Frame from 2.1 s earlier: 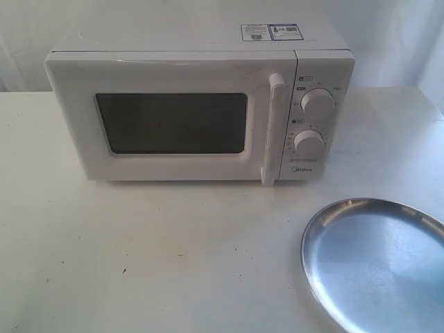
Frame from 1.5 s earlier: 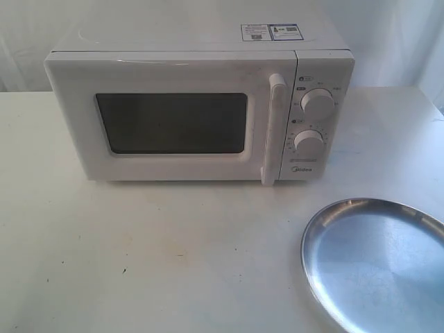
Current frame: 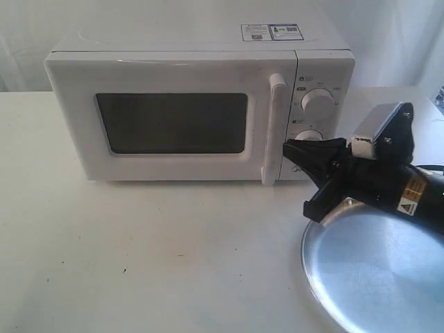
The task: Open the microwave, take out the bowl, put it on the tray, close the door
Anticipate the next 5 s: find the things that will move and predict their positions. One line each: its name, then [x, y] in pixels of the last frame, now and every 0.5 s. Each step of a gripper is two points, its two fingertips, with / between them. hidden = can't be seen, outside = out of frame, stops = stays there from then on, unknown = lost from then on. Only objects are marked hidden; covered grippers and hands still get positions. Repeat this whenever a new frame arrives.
robot's right gripper: [284, 145]/[284, 145] [290, 161]/[304, 144] [283, 155]/[296, 137] [266, 150]/[275, 135] [261, 145]/[272, 128] [259, 144]/[268, 132] [261, 145]/[266, 137] [267, 148]/[268, 146] [266, 164]/[273, 151] [261, 165]/[271, 141] [260, 155]/[269, 136]

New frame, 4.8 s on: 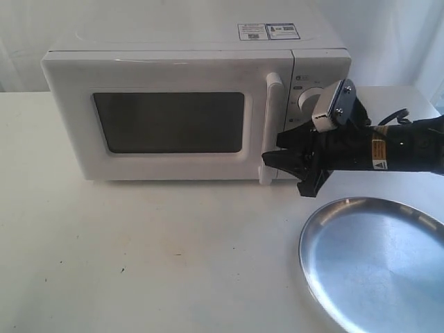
robot's right gripper: [260, 156]/[270, 136] [261, 143]/[267, 135] [256, 149]/[259, 143] [257, 156]/[260, 148] [197, 207]/[197, 207] [260, 146]/[260, 146] [345, 133]/[345, 133] [316, 138]/[317, 137] [268, 153]/[282, 137] [268, 145]/[288, 125] [253, 147]/[266, 131]

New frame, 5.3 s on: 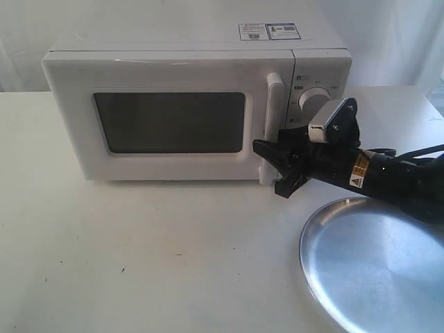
white microwave door: [172, 116] [172, 126] [151, 160] [97, 197] [55, 200] [45, 198] stops
cream bowl: hidden hidden [176, 118] [176, 118] [176, 118] [176, 117] [183, 117] [247, 160] [369, 254] [395, 278] [396, 279]
robot's right gripper: [254, 144]/[265, 132] [249, 161]/[252, 152] [255, 212]/[255, 211] [287, 159]/[287, 159] [212, 125]/[214, 121] [173, 144]/[181, 116] [167, 145]/[172, 122] [209, 188]/[212, 185] [346, 277]/[349, 275] [325, 284]/[360, 261] [167, 111]/[167, 111]

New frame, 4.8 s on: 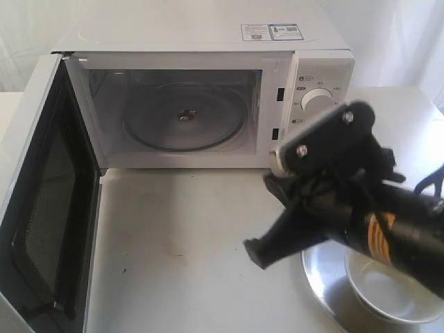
white microwave door: [46, 198] [46, 198] [46, 198] [46, 198] [74, 205] [142, 157] [164, 151] [175, 117] stops
robot's right gripper: [252, 171]/[252, 171] [0, 57]/[0, 57] outside outside outside [191, 0]/[191, 0] [169, 166]/[169, 166] [239, 110]/[239, 110] [175, 79]/[175, 79] [381, 83]/[381, 83] [410, 180]/[410, 180]

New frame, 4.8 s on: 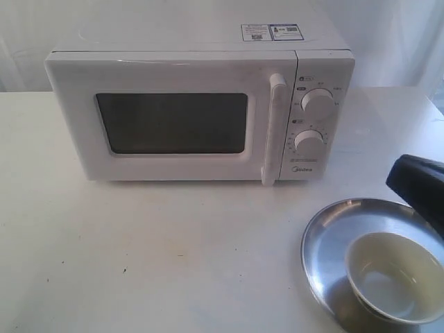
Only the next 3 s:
robot's right gripper: [399, 165]/[399, 165] outside outside outside outside outside outside

